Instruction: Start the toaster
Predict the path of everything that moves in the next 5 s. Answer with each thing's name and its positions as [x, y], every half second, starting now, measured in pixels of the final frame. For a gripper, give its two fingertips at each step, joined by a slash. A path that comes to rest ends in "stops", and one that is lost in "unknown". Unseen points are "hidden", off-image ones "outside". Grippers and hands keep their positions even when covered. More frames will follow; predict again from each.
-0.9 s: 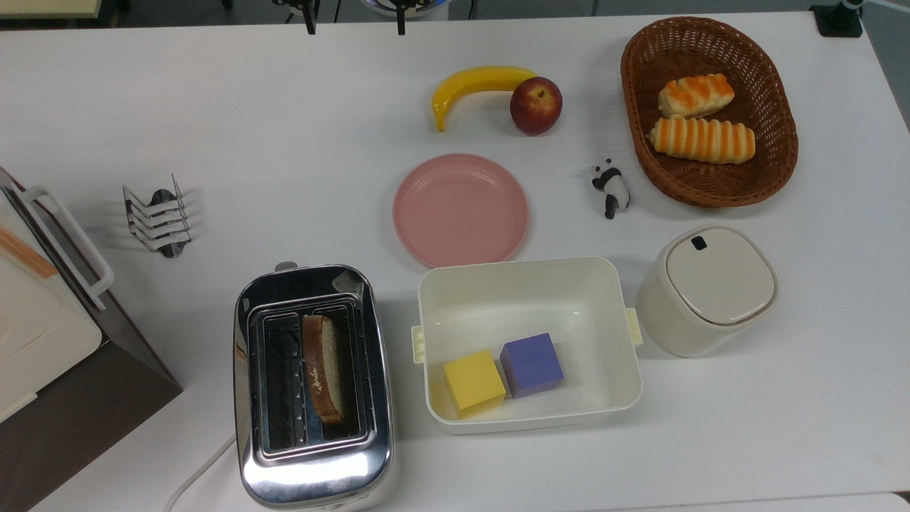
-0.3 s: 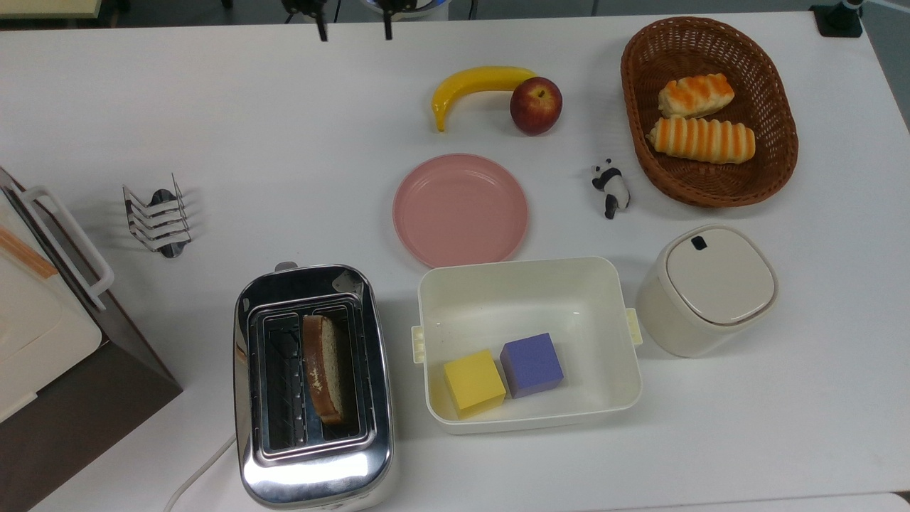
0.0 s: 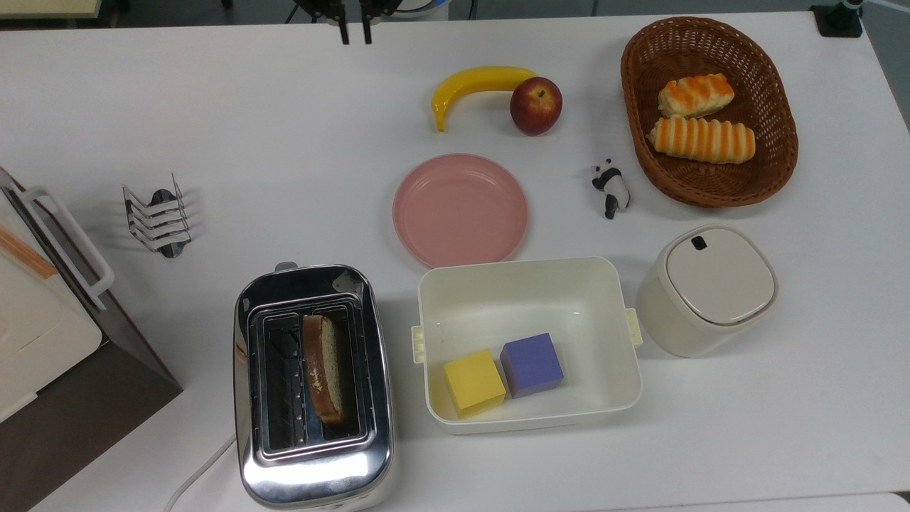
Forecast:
gripper: [348, 41]/[370, 40] [359, 45]/[359, 45] [321, 98]/[322, 98] [285, 196]/[286, 196] [278, 258]/[278, 258] [287, 272]/[287, 272] [292, 286]/[293, 286] [292, 286]/[293, 286] [292, 286]/[293, 286] [292, 286]/[292, 286] [281, 282]/[281, 282]

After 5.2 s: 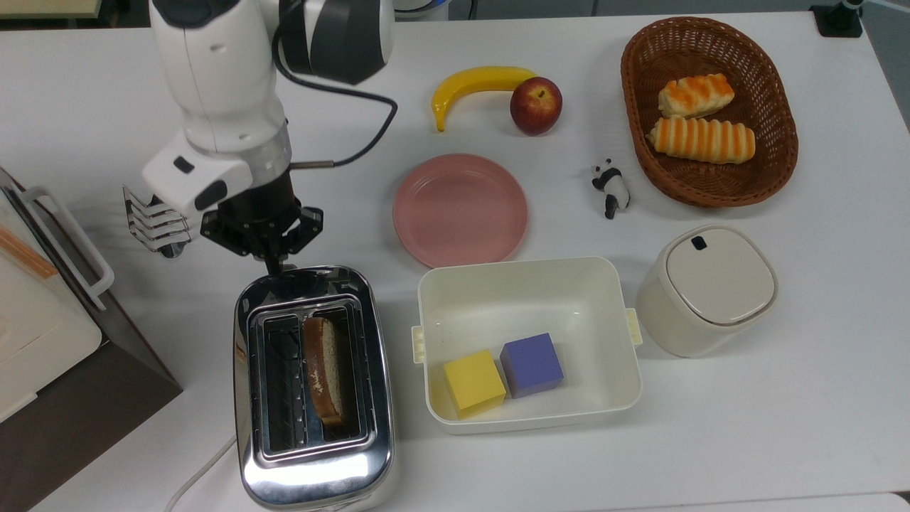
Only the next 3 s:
gripper: [276, 273]/[277, 273] [283, 222]/[283, 222] [322, 114]/[323, 114] [319, 36]/[333, 36] [276, 26]/[356, 25] [272, 26]/[356, 25] unknown

